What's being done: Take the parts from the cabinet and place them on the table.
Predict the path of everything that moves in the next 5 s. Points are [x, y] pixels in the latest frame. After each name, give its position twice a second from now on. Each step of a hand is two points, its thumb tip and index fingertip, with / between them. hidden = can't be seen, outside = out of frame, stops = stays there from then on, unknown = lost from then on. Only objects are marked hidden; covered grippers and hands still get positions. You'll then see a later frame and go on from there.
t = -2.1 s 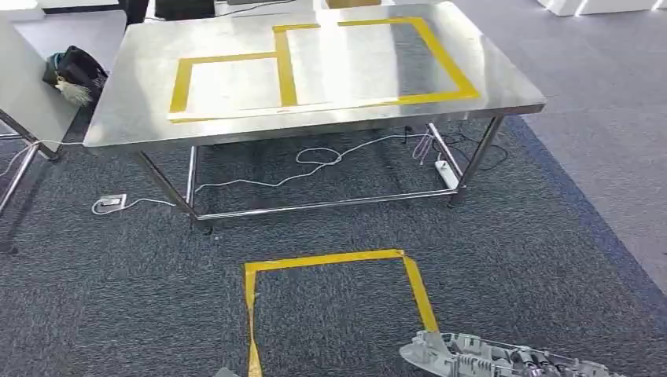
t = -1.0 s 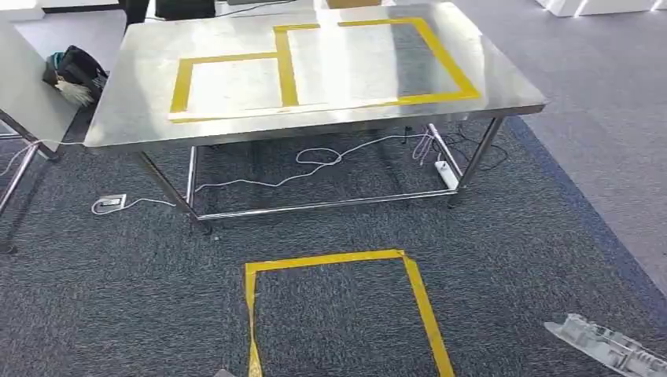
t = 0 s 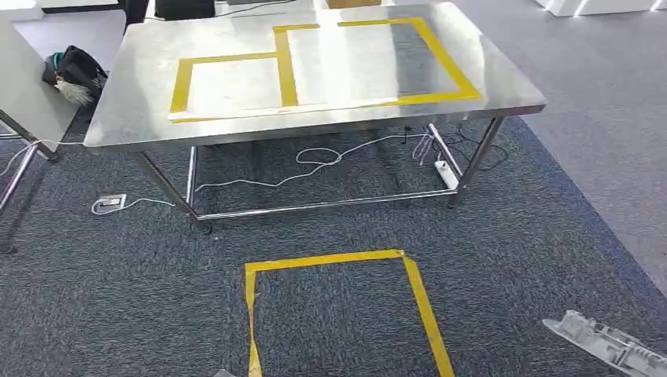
gray plastic hubcap: [645, 365] [614, 334] [592, 320] [587, 309] [582, 297] [585, 285] [623, 268] [652, 259] [660, 256] [660, 257] [665, 237]
right robot hand: outside [651, 359]/[656, 338] [617, 340]/[616, 319] [610, 326]/[610, 305] [603, 313]/[603, 290] [605, 299]/[606, 276] [636, 286]/[636, 263] outside outside outside outside

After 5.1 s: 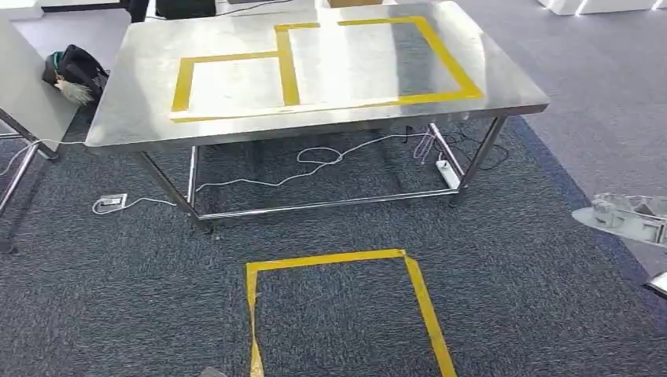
gray plastic hubcap: [665, 230] [665, 230] [665, 231] [665, 229] [665, 233] [663, 233] [660, 232] [656, 232] [653, 234] stops

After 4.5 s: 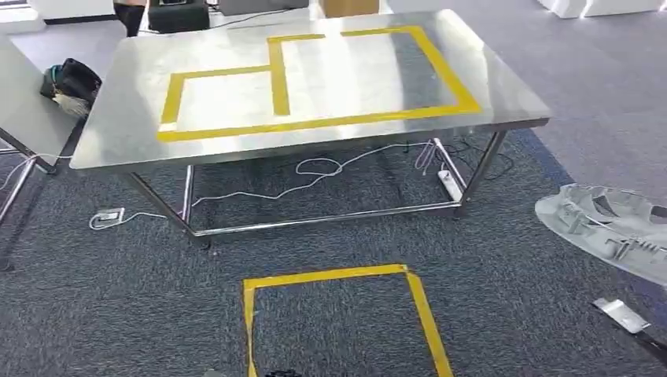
gray plastic hubcap: [650, 236] [650, 236] [652, 238] [652, 239] [649, 238] [644, 240] [642, 240] [640, 240] [642, 240] [642, 240] [606, 229]

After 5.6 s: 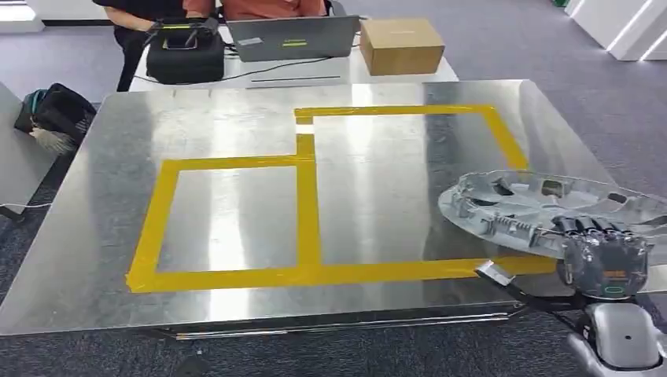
gray plastic hubcap: [564, 217] [545, 213] [539, 212] [537, 212] [529, 213] [501, 213] [487, 221] [482, 218] [478, 211] [474, 205] [493, 185]
right robot hand: [560, 241]/[555, 220] [534, 240]/[528, 219] [526, 240]/[520, 219] [524, 240]/[518, 219] [512, 243]/[510, 218] [461, 258]/[478, 209] [446, 264]/[473, 210] stops

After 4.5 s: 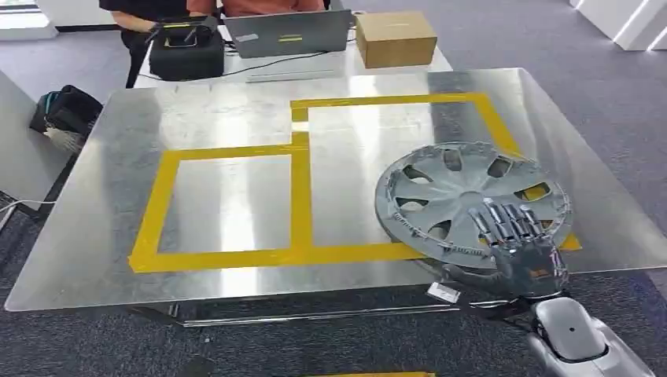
gray plastic hubcap: [474, 205] [493, 185] [476, 158] [488, 138] [478, 116] [479, 106] [470, 99] [444, 88] [457, 86] [481, 87] [505, 89]
right robot hand: [444, 267]/[472, 211] [443, 267]/[471, 211] [448, 267]/[479, 211] [463, 278]/[495, 222] [468, 279]/[500, 222] [470, 282]/[500, 224] [474, 281]/[505, 223] [474, 284]/[504, 225] [479, 283]/[510, 225] [484, 280]/[519, 224] [490, 278]/[527, 223]

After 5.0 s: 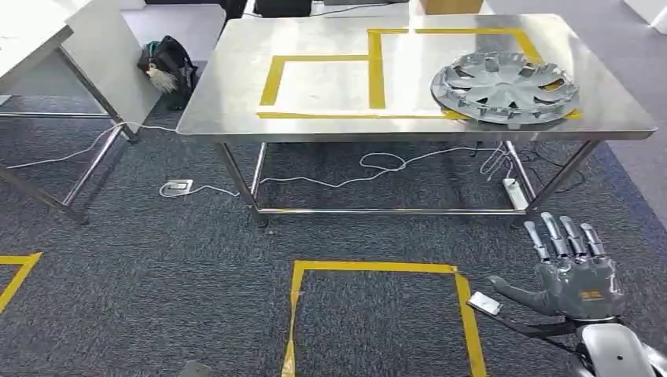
gray plastic hubcap: [505, 89] [566, 101] [567, 103] [615, 112] hidden hidden hidden hidden hidden hidden hidden
right robot hand: [490, 278]/[527, 223] [479, 288]/[504, 232] [480, 286]/[508, 229] [485, 287]/[515, 232] [478, 287]/[506, 231] [475, 289]/[501, 232] [474, 290]/[499, 233] [476, 290]/[501, 233] [479, 291]/[505, 235] [484, 295]/[511, 239] [485, 294]/[513, 238]

